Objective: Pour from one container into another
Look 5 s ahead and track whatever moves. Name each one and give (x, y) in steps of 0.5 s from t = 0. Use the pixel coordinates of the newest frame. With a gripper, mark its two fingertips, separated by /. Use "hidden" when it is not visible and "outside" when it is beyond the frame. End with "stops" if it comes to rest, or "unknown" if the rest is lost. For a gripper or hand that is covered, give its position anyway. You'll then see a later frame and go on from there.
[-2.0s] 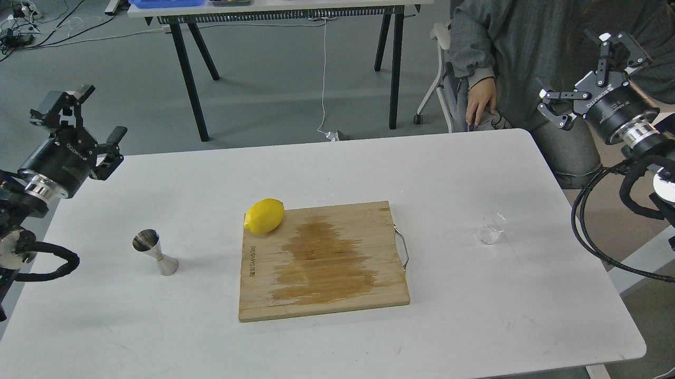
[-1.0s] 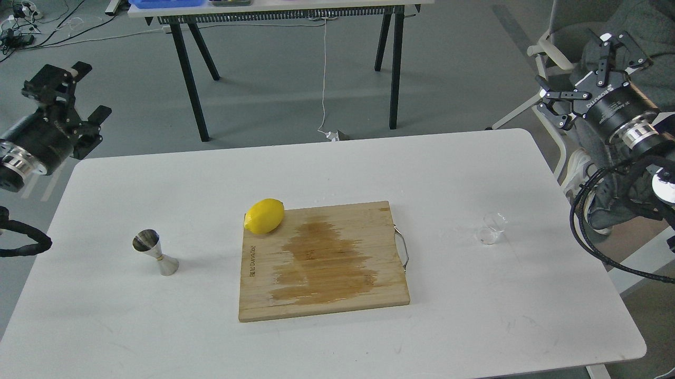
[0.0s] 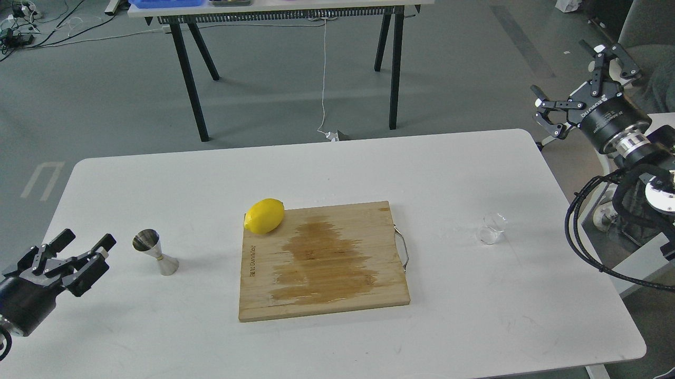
steel jigger: (155, 252) (155, 252) (155, 252) (155, 252) (155, 252) (156, 247) (176, 225) (270, 198) (311, 208) (309, 224) (309, 234)
robot's left gripper: (109, 225)/(69, 219) (135, 261)/(98, 260) (155, 263)/(119, 264) (179, 254)/(146, 256) (182, 240)/(154, 242) (166, 235)/(165, 236) (167, 198)/(166, 198) (274, 173)/(272, 173) (329, 197)/(328, 197) (324, 214)/(322, 213) (326, 224)/(317, 219)
robot's right gripper: (583, 36)/(537, 77) (582, 41)/(536, 82) (583, 42)/(537, 83) (585, 41)/(538, 82) (586, 45)/(539, 85) (588, 51)/(542, 90) (599, 42)/(550, 82) (603, 56)/(558, 94) (581, 96)/(543, 133) stops

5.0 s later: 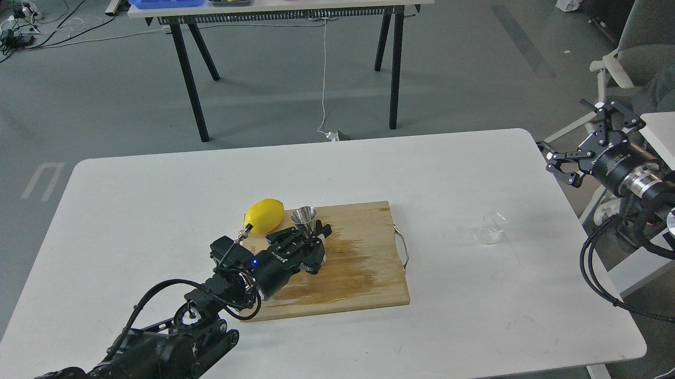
steel jigger: (309, 234) (313, 244) stops
robot's left gripper: (326, 224)/(317, 219) (334, 232)/(308, 219) (340, 244)/(311, 229) (337, 248)/(308, 233) (335, 254)/(306, 240) (313, 256)/(284, 243) (229, 186)/(202, 185) (148, 149)/(141, 176) (97, 121)/(110, 157) (107, 140)/(120, 176) (119, 145)/(132, 180)
robot's right gripper: (583, 97)/(545, 134) (583, 96)/(545, 134) (583, 97)/(545, 135) (580, 98)/(542, 135) (579, 98)/(541, 135) (577, 98)/(539, 135) (593, 88)/(550, 124) (576, 97)/(536, 132) (604, 78)/(550, 101) (635, 162)/(583, 168) (589, 229)/(546, 234)

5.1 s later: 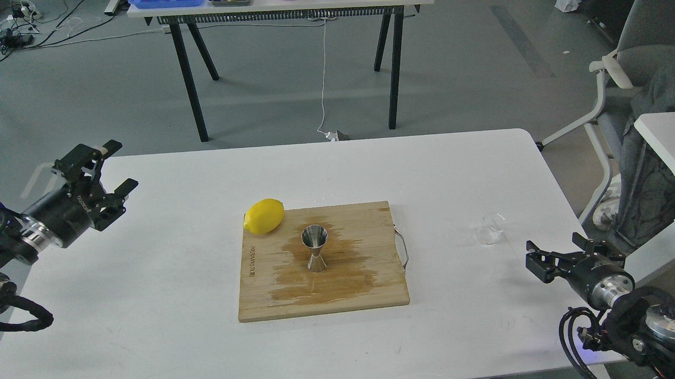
small clear glass cup: (491, 228) (491, 228) (491, 228) (491, 228) (491, 228) (491, 228) (491, 228) (490, 228) (486, 213) (452, 180) (355, 160)
robot's left gripper: (119, 145)/(132, 180) (119, 149)/(131, 184) (119, 150)/(131, 185) (117, 153)/(129, 188) (116, 154)/(128, 189) (114, 156)/(126, 191) (116, 157)/(128, 192) (117, 161)/(129, 195) (115, 160)/(127, 195) (116, 161)/(127, 195) (131, 160)/(143, 195)
robot's right gripper: (579, 230)/(537, 236) (535, 236)/(497, 244) (525, 228)/(488, 236) (515, 222)/(478, 230) (505, 220)/(470, 227) (502, 220)/(468, 226) (503, 215)/(471, 220) (491, 216)/(474, 219) (487, 215)/(474, 218) (460, 134)/(450, 141) (357, 144)/(354, 157)

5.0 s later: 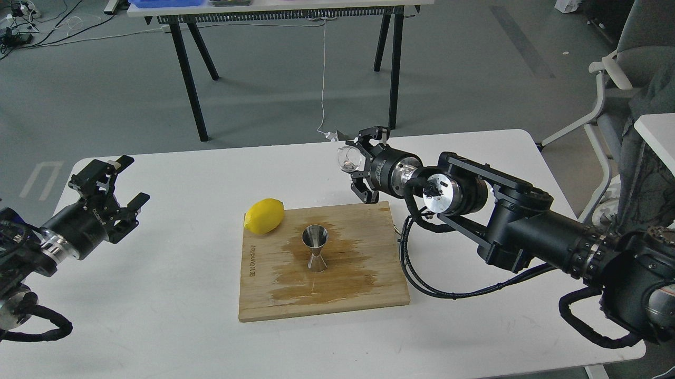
small clear glass cup: (352, 160) (324, 175) (329, 196) (325, 203) (320, 204) (317, 208) (313, 207) (312, 207) (312, 207) (310, 205) (308, 201)
robot's left gripper: (131, 160)/(143, 195) (138, 161)/(150, 195) (141, 162)/(154, 197) (142, 163)/(155, 197) (145, 163)/(158, 197) stops
robot's right gripper: (355, 145)/(352, 157) (317, 160)/(320, 173) (319, 183)/(325, 195) (315, 190)/(323, 199) (308, 193)/(317, 201) (312, 201)/(321, 207) (303, 199)/(312, 205) (302, 198)/(311, 203) (303, 203)/(313, 206) (302, 201)/(312, 204) (299, 195)/(308, 198)

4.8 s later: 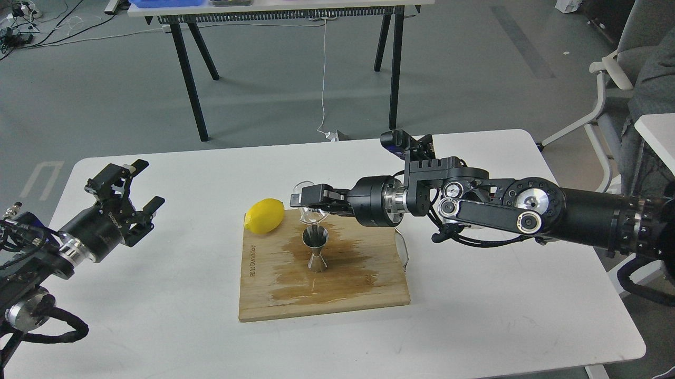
small clear glass cup: (309, 202) (305, 198) (321, 189) (348, 171) (403, 154) (512, 186) (528, 216) (507, 219) (501, 219) stops
robot's left gripper: (147, 164)/(159, 198) (150, 165)/(163, 198) (151, 165)/(164, 199) (151, 165)/(164, 199) (157, 166)/(169, 200) (157, 170)/(169, 204) stops
robot's right gripper: (300, 197)/(310, 201) (297, 194)/(306, 197) (298, 194)/(307, 197) (298, 173)/(304, 183) (395, 133)/(388, 144) (520, 166)/(508, 168) (529, 207)/(517, 207) (503, 204)/(492, 205) (500, 205)/(487, 207) stops

